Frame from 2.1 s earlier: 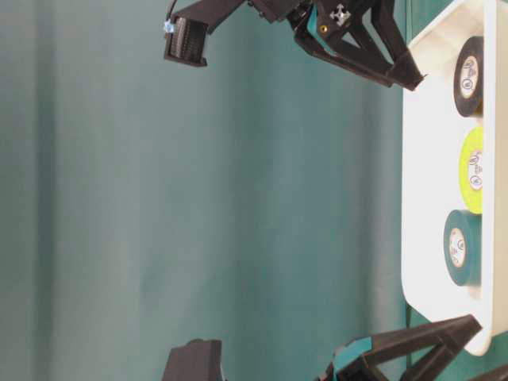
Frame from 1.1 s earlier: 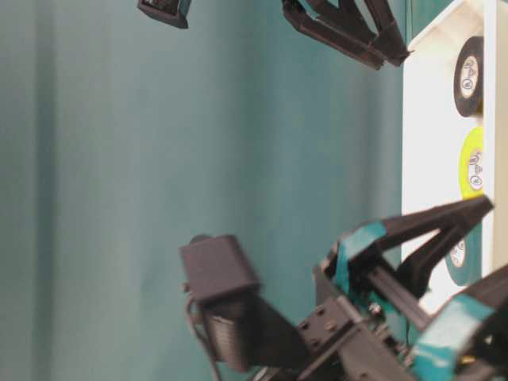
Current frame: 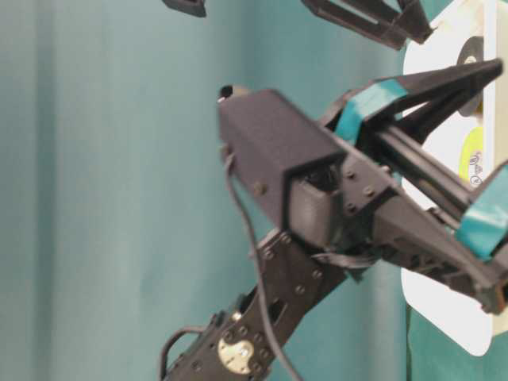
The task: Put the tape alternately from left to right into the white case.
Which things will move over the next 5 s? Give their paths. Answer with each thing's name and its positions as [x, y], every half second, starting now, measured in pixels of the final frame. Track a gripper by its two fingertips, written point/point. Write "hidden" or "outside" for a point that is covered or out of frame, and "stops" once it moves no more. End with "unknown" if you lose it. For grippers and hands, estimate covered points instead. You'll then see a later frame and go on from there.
blue tape roll: hidden hidden hidden hidden hidden hidden [506, 60] [486, 81] [450, 118] [414, 154] [418, 160]
left gripper: [502, 66]/[506, 127] [506, 64]/[506, 139] [506, 44]/[506, 135] [506, 56]/[506, 117] [506, 67]/[506, 99] [506, 68]/[506, 99] [506, 69]/[506, 99] [485, 91]/[492, 116] [446, 127]/[463, 146] [407, 164]/[435, 176] [398, 167]/[427, 181]
right gripper: [401, 46]/[428, 36] [410, 38]/[437, 29] [419, 30]/[448, 18] [421, 28]/[450, 16] [424, 25]/[452, 13] stops

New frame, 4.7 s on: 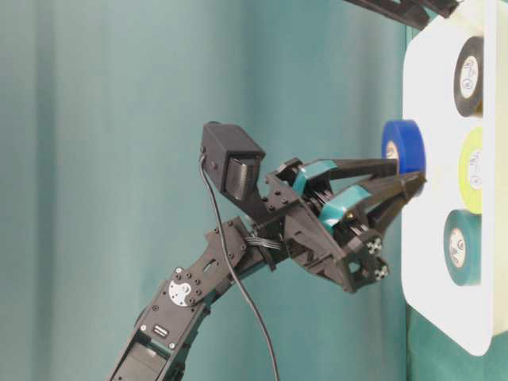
blue tape roll: [403, 159] [428, 160] [448, 161] stops
left gripper: [398, 167]/[425, 177] [399, 168]/[430, 183] [396, 170]/[432, 190] [374, 183]/[421, 203] [351, 230]/[395, 242] [364, 274]/[402, 289] [383, 306]/[416, 330] [392, 332]/[422, 364] [403, 343]/[433, 379] [413, 345]/[443, 379] [414, 345]/[443, 379]

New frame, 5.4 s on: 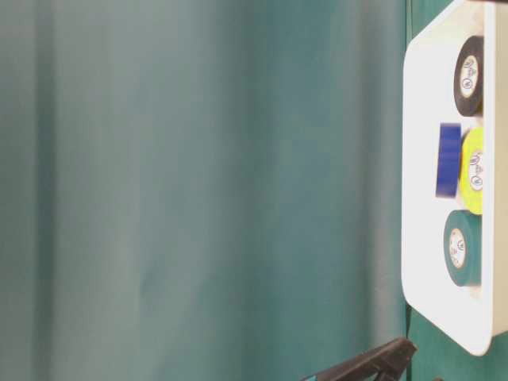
white tape roll: hidden hidden hidden hidden hidden hidden hidden [440, 98] [421, 88] [406, 85] [416, 87]
left gripper: [415, 345]/[444, 379] [419, 349]/[448, 379] [423, 353]/[451, 379] [426, 355]/[453, 379] [427, 356]/[454, 379] [428, 356]/[454, 379] [430, 359]/[457, 379] [434, 362]/[459, 379] stops
right gripper: [504, 0]/[506, 0] [506, 12]/[506, 5] [506, 25]/[506, 9] [506, 34]/[506, 15] [506, 40]/[506, 24] [506, 45]/[506, 32] [481, 65]/[485, 55] [437, 93]/[447, 87] [407, 93]/[416, 87] [396, 89]/[403, 83] [396, 92]/[403, 86]

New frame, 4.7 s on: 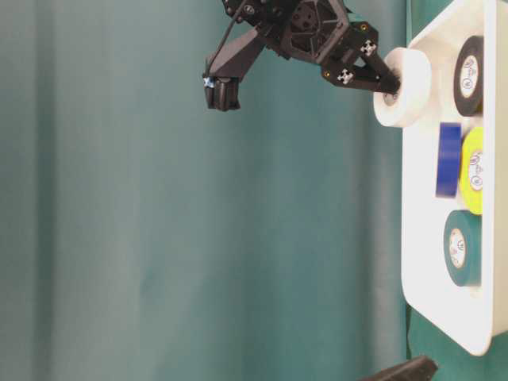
white tape roll: [402, 87] [425, 87] [443, 87] stops
left gripper: [436, 364]/[460, 379] [436, 364]/[460, 379] [436, 364]/[460, 379] [436, 364]/[460, 379] [436, 364]/[460, 379] [436, 364]/[460, 379] [472, 358]/[484, 379] [506, 353]/[506, 379] [506, 343]/[506, 379] [506, 333]/[506, 379] [506, 357]/[506, 377]
right gripper: [393, 90]/[399, 85] [398, 92]/[405, 87] [402, 98]/[409, 93] [403, 116]/[416, 112] [429, 116]/[463, 114] [464, 106]/[505, 93] [465, 106]/[506, 93] [465, 106]/[506, 93] [467, 104]/[506, 91] stops

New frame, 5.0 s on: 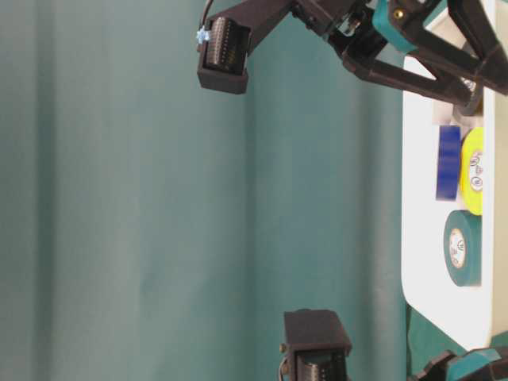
red tape roll: hidden [506, 306] [466, 329] [442, 304] [418, 278] [403, 255] [426, 239] [434, 233] stops
left gripper: [506, 357]/[506, 377] [506, 345]/[506, 361] [455, 340]/[500, 351] [433, 312]/[473, 317] [412, 284]/[446, 283] [395, 258]/[426, 252] [395, 242]/[431, 237] [385, 242]/[422, 237] [376, 250]/[417, 253] [408, 276]/[460, 297] [433, 294]/[487, 322]

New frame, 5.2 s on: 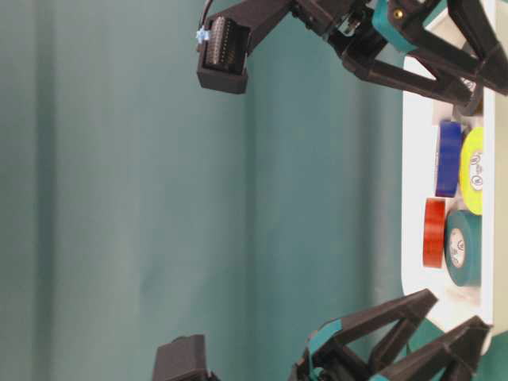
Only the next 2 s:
left gripper: [435, 296]/[487, 323] [418, 316]/[469, 349] outside outside outside
right gripper: [468, 102]/[506, 88] [457, 95]/[498, 80] outside outside outside

